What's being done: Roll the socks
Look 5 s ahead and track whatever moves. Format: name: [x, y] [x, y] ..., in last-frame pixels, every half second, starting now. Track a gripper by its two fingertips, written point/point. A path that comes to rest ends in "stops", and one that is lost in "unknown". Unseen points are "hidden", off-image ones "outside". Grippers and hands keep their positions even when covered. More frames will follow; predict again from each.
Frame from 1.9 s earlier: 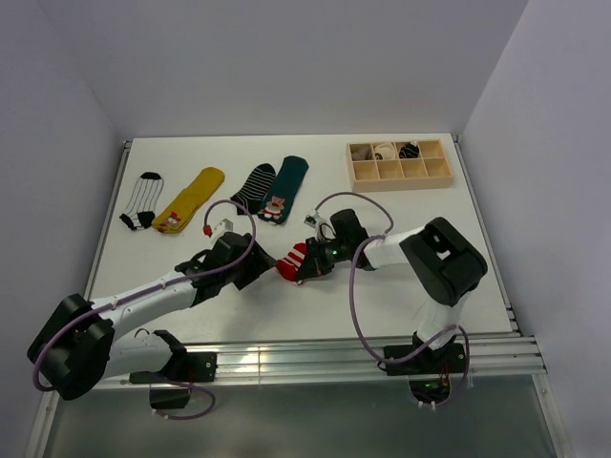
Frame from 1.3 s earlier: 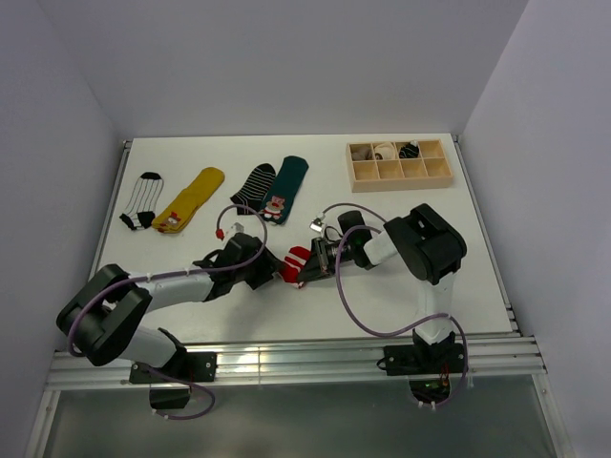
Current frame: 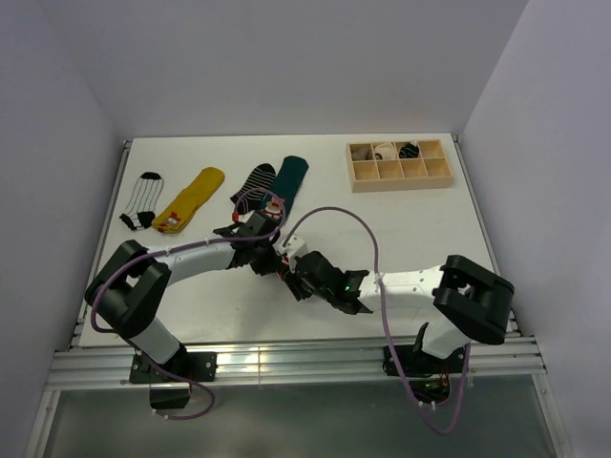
robot's left gripper: [278, 269]/[282, 267] [274, 269]/[282, 264] [253, 265]/[270, 253] [255, 277]/[270, 264] [269, 274]/[277, 266] [273, 269]/[279, 264] [269, 271]/[278, 265] [265, 271]/[279, 264] [253, 270]/[270, 257] [262, 276]/[277, 262] [271, 275]/[282, 264]
robot's right gripper: [288, 282]/[298, 272] [288, 276]/[288, 276] [293, 272]/[293, 272] [288, 277]/[288, 277] [289, 277]/[289, 277] [291, 267]/[297, 265] [281, 279]/[290, 270] [285, 277]/[285, 277] [288, 276]/[289, 275] [290, 280]/[291, 280] [292, 281]/[292, 281]

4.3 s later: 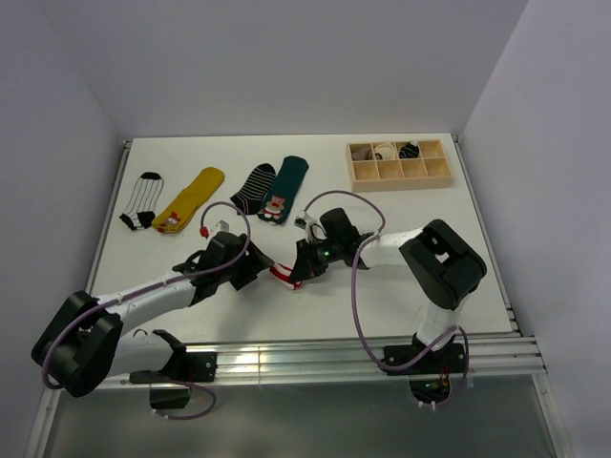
red and white striped sock: [285, 277] [286, 278] [288, 279] [289, 280] hidden hidden hidden hidden [344, 221] [370, 200] [413, 166]
robot's left gripper: [256, 275]/[272, 262] [269, 276]/[282, 264] [274, 274]/[283, 264] [275, 273]/[284, 265] [273, 272]/[283, 266] [272, 274]/[281, 267] [273, 273]/[282, 267] [267, 271]/[281, 260] [215, 199]/[233, 182] [152, 198]/[176, 177] [145, 209]/[171, 190]
robot's right gripper: [290, 280]/[291, 279] [290, 281]/[290, 281] [294, 281]/[295, 281] [293, 278]/[305, 272] [284, 283]/[299, 267] [282, 289]/[296, 272] [281, 293]/[292, 279] [290, 281]/[293, 277] [322, 257]/[327, 255] [391, 174]/[396, 175] [415, 160]/[420, 162]

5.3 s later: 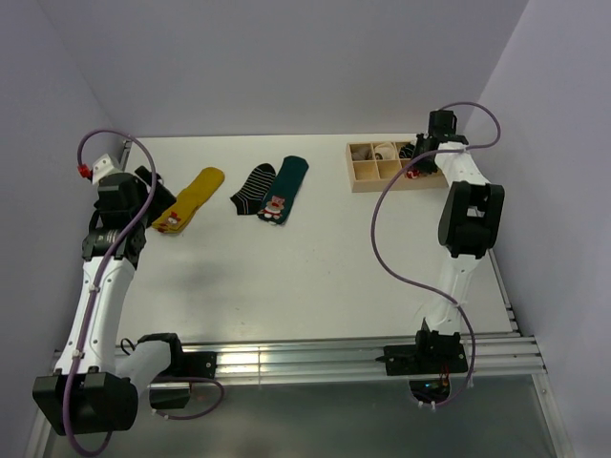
red and white striped sock: [414, 172] [412, 171] [412, 172] [412, 176] [412, 185] stops
wooden compartment tray: [399, 165] [399, 165] [399, 166] [400, 169] [402, 177] stops
robot's right gripper: [411, 170]/[416, 172] [408, 172]/[412, 173] [408, 172]/[413, 173] [409, 182]/[413, 184] [410, 186]/[414, 188] [407, 186]/[414, 190] [403, 186]/[417, 193] [407, 176]/[419, 182] [409, 184]/[409, 184] [403, 193]/[403, 193] [406, 185]/[407, 186]

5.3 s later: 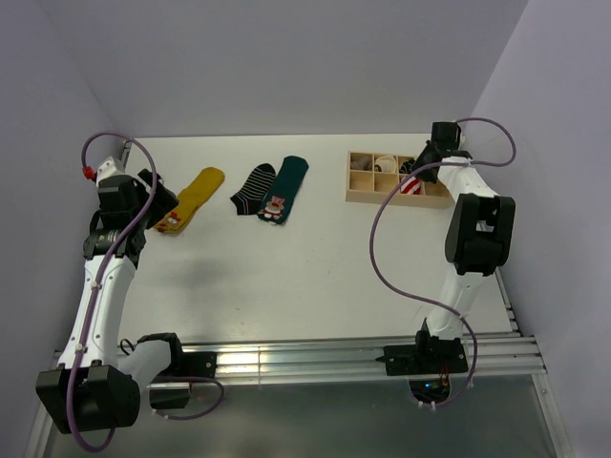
dark green bear sock: [284, 190] [284, 190] [284, 190] [284, 190] [294, 196] [311, 213] [310, 216] [308, 218] [309, 218] [308, 221] [295, 236]
robot's left gripper: [148, 212]/[172, 194] [149, 210]/[173, 192] [146, 211]/[173, 191] [143, 209]/[171, 189] [145, 208]/[173, 189] [147, 207]/[175, 188] [149, 207]/[177, 189] [150, 207]/[177, 189] [151, 207]/[178, 189] [163, 207]/[189, 191] [219, 249]/[242, 235]
robot's right gripper: [416, 175]/[416, 175] [419, 184]/[419, 184] [356, 154]/[362, 154] [272, 200]/[280, 197] [289, 229]/[295, 226] [287, 250]/[299, 246] [292, 256]/[304, 246] [293, 260]/[303, 248] [292, 253]/[299, 246] [286, 255]/[286, 255] [264, 272]/[264, 272]

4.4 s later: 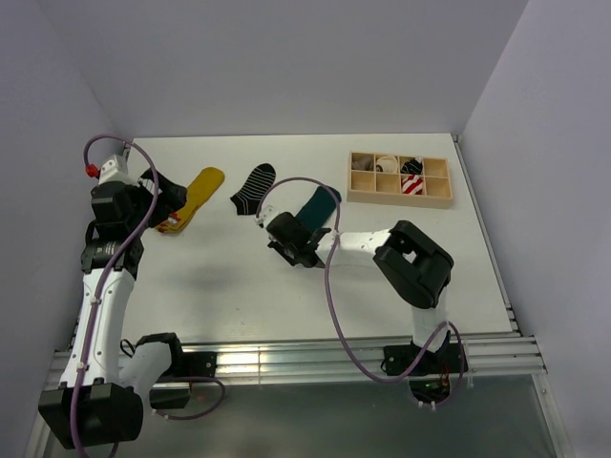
dark green bear sock: [310, 219] [297, 234] [285, 246] [285, 244] [285, 242] [287, 241] [290, 241] [290, 244] [291, 247] stops
robot's left gripper: [158, 206]/[184, 189] [211, 238]/[235, 224] [231, 268]/[251, 255] [242, 276]/[256, 265] [250, 268]/[258, 262] [256, 264]/[259, 261] [256, 263]/[259, 260] [239, 274]/[256, 258] [251, 273]/[263, 259] [262, 266]/[266, 262] [267, 262]/[267, 262]
robot's right gripper: [291, 251]/[291, 251] [266, 269]/[266, 269] [267, 271]/[267, 271] [269, 271]/[269, 271] [269, 272]/[269, 272] [268, 267]/[273, 266] [269, 275]/[273, 271] [272, 273]/[272, 273] [274, 274]/[274, 274] [275, 273]/[275, 273] [276, 269]/[281, 268]

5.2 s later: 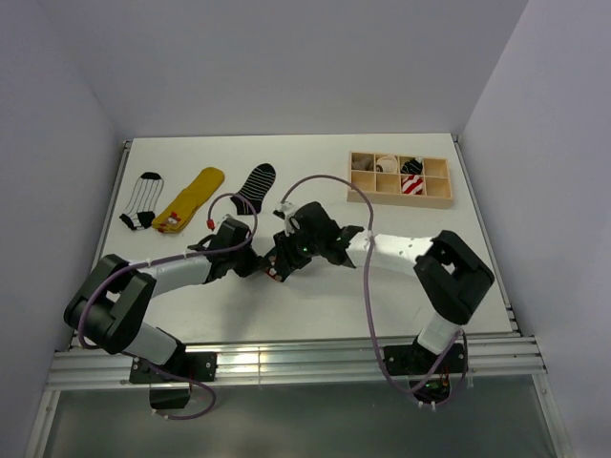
robot's left gripper: [265, 264]/[265, 264] [262, 267]/[262, 267] [261, 268]/[261, 268] [257, 267]/[258, 266] [242, 270]/[259, 254] [250, 277]/[264, 263] [264, 269]/[264, 269] stops
robot's right gripper: [275, 267]/[282, 263] [274, 279]/[277, 275] [271, 282]/[276, 276] [272, 275]/[272, 275] [277, 274]/[277, 274] [278, 280]/[278, 280] [280, 279]/[280, 279] [274, 274]/[282, 267] [273, 289]/[280, 281] [270, 288]/[280, 274] [270, 284]/[277, 274]

